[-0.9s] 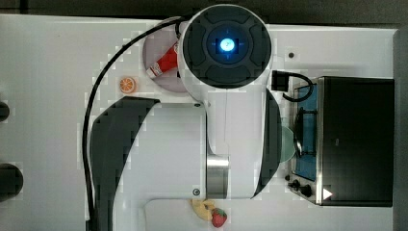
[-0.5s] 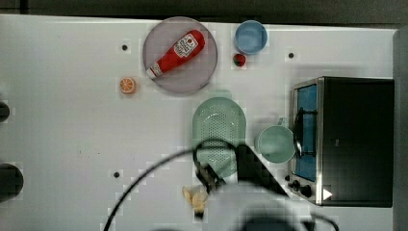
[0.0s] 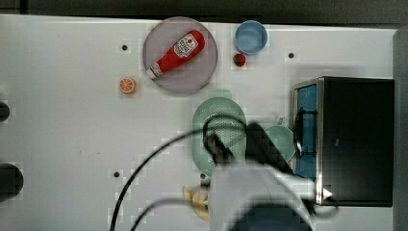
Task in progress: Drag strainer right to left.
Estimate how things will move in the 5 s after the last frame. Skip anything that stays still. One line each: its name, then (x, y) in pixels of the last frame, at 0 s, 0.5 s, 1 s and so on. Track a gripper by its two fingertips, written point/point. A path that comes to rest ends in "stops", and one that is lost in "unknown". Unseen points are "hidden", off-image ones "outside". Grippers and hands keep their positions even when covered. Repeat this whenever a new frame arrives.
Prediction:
green oval strainer: (219, 137) (219, 137) (219, 137) (203, 140) (198, 138) (187, 136) (158, 135) (138, 138) (121, 133) (105, 135) (86, 136)
gripper: (242, 186)/(216, 148) (224, 169)/(213, 141) (217, 152)/(212, 124) (197, 157)/(193, 132) (187, 154)/(183, 128) (174, 154)/(173, 128) (142, 152)/(141, 126) (122, 155)/(122, 129) (105, 147)/(105, 122) (91, 152)/(91, 126) (70, 150)/(70, 124)

